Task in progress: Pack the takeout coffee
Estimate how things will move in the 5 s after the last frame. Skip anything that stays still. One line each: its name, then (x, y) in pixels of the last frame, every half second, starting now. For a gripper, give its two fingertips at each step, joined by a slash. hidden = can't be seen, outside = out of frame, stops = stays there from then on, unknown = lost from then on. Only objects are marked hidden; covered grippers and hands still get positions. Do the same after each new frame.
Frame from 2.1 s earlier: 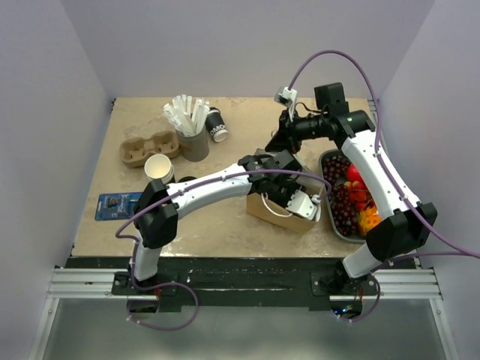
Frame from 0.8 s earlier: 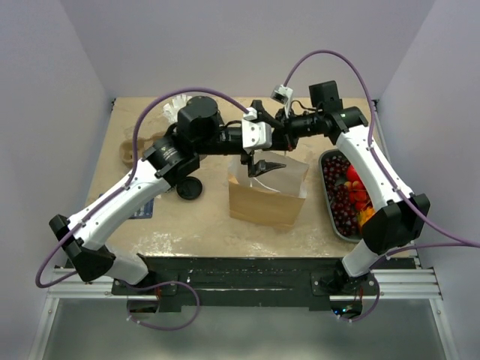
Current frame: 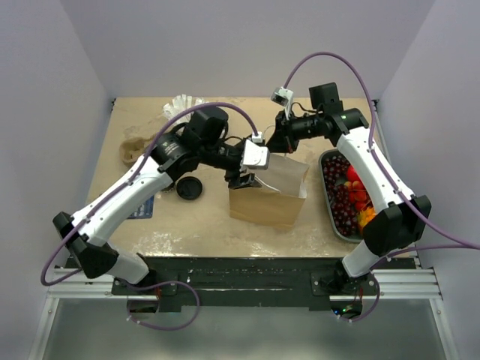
brown paper bag: (267, 191) (267, 177) (267, 176) (267, 183) (269, 177) (271, 163) (272, 170) (272, 171) (271, 169) (279, 161) (296, 148)
robot's left gripper: (265, 164)/(262, 185) (268, 134)/(268, 134) (268, 127)/(268, 127) (256, 162)/(257, 194) (267, 168)/(267, 168) (272, 139)/(272, 139) (264, 154)/(263, 187) (231, 108)/(244, 144) (202, 80)/(225, 100) (198, 75)/(221, 93) (198, 79)/(220, 98)
robot's right gripper: (263, 150)/(263, 150) (268, 112)/(269, 112) (269, 91)/(270, 91) (262, 151)/(274, 143) (269, 129)/(269, 129) (273, 95)/(273, 95) (264, 134)/(277, 118) (276, 115)/(292, 96) (276, 138)/(287, 123) (279, 130)/(280, 130) (312, 116)/(312, 116)

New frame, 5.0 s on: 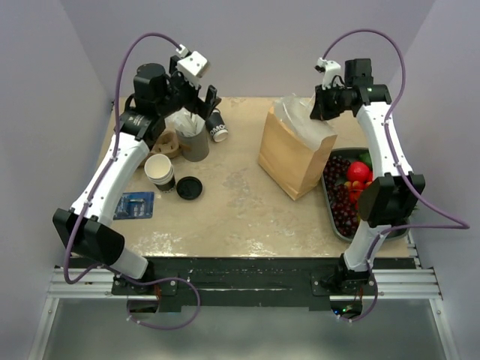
black lidded coffee cup: (216, 124) (216, 124) (216, 124) (216, 124) (216, 124) (216, 124) (216, 124) (216, 124) (221, 123) (231, 132) (238, 144)
robot's left gripper: (198, 80)/(220, 98) (194, 79)/(217, 99) (139, 74)/(168, 81) (123, 89)/(151, 92) (124, 98)/(151, 100) (124, 100)/(151, 102) (124, 103)/(151, 104) (125, 104)/(151, 105) (129, 105)/(154, 107) (171, 119)/(189, 133) (190, 129)/(203, 142)
robot's right gripper: (312, 116)/(312, 116) (308, 100)/(332, 94) (244, 70)/(263, 57) (218, 103)/(231, 99) (213, 115)/(229, 109) (212, 129)/(231, 120) (212, 134)/(232, 126) (211, 137)/(228, 130) (217, 135)/(231, 130) (233, 134)/(248, 127) (242, 161)/(255, 151)

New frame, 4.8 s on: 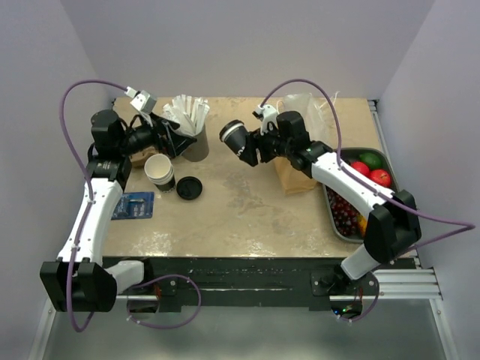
brown paper bag: (301, 144) (301, 144) (301, 144) (300, 144) (300, 143) (299, 143) (299, 143) (292, 143) stops
black lidded coffee cup: (239, 140) (236, 148) (230, 154) (225, 163) (222, 172) (224, 180) (229, 190) (229, 191) (230, 191) (230, 189) (227, 186)
robot's left gripper: (180, 125)/(196, 138) (208, 136)/(218, 151) (216, 138)/(225, 153) (215, 148)/(224, 162) (214, 159)/(223, 172) (215, 165)/(225, 176) (220, 177)/(228, 187) (216, 172)/(226, 182) (203, 175)/(217, 185) (208, 176)/(221, 184) (211, 178)/(222, 185)
robot's right gripper: (241, 156)/(255, 148) (240, 167)/(250, 155) (234, 168)/(244, 154) (226, 180)/(234, 167) (225, 189)/(233, 177) (224, 194)/(232, 183) (218, 193)/(230, 178) (217, 196)/(229, 178) (221, 199)/(230, 184) (219, 197)/(227, 182) (215, 194)/(223, 179)

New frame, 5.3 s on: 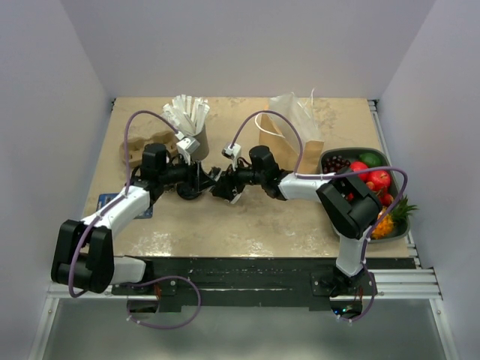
black lidded coffee cup: (226, 185) (229, 186) (230, 186) (222, 182) (214, 183) stops
robot's left gripper: (210, 177)/(217, 183) (212, 179)/(214, 181) (212, 181)/(214, 183) (207, 174)/(213, 182) (203, 154)/(217, 168) (216, 176)/(221, 192) (214, 179)/(218, 190) (216, 181)/(218, 186) (216, 182)/(217, 184) (204, 167)/(215, 179) (201, 183)/(210, 199)
robot's right gripper: (213, 193)/(221, 180) (212, 196)/(222, 179) (224, 188)/(232, 164) (228, 196)/(237, 173) (227, 189)/(240, 170) (239, 170)/(253, 147) (246, 172)/(261, 149) (247, 175)/(262, 152) (247, 175)/(262, 153) (240, 178)/(253, 155) (226, 199)/(230, 173)

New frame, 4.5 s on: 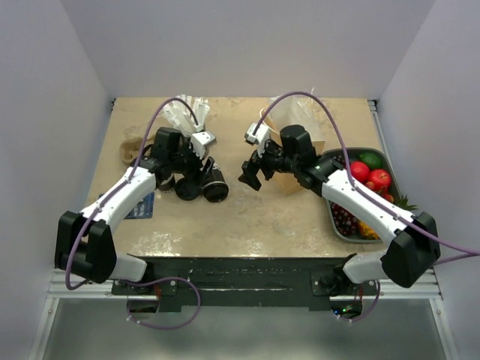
black lidded coffee cup: (214, 184) (215, 185) (216, 185) (217, 186) (220, 188) (224, 190) (228, 197) (230, 193) (230, 188) stops
robot's left gripper: (203, 167)/(215, 179) (201, 184)/(210, 200) (204, 188)/(212, 201) (207, 193)/(211, 198) (211, 198)/(214, 201) (216, 206)/(218, 208) (221, 212)/(223, 211) (224, 204)/(227, 202) (220, 197)/(225, 197) (211, 192)/(218, 197) (200, 128)/(214, 152)
robot's right gripper: (239, 179)/(252, 156) (226, 200)/(229, 175) (228, 198)/(232, 176) (222, 192)/(225, 180) (221, 187)/(223, 179) (221, 188)/(225, 182) (226, 193)/(231, 189) (227, 186)/(234, 183) (219, 182)/(233, 175) (218, 173)/(232, 160) (240, 107)/(263, 82)

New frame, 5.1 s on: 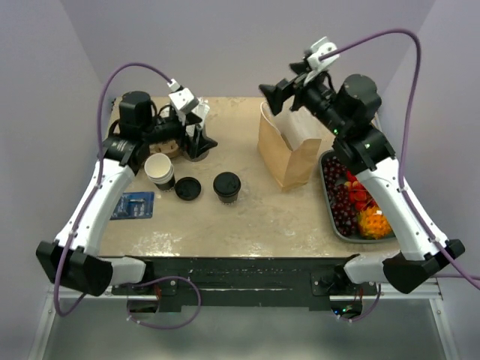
brown paper bag: (289, 142) (289, 142) (289, 142) (289, 142) (285, 147) (274, 158) (271, 168) (273, 181) stops
cardboard cup carrier: hidden hidden hidden hidden hidden (272, 165) (270, 168) (272, 188) stops
robot's left gripper: (202, 121)/(217, 143) (202, 131)/(218, 147) (202, 134)/(218, 150) (203, 136)/(219, 151) (203, 138)/(218, 154) (200, 160)/(210, 184) (218, 175)/(222, 202) (218, 181)/(223, 206) (221, 177)/(228, 200) stops
robot's right gripper: (260, 85)/(289, 65) (288, 107)/(312, 97) (297, 110)/(317, 102) (308, 116)/(318, 112) (301, 118)/(302, 117) (286, 140)/(287, 139) (281, 143)/(281, 143) (282, 156)/(282, 155) stops

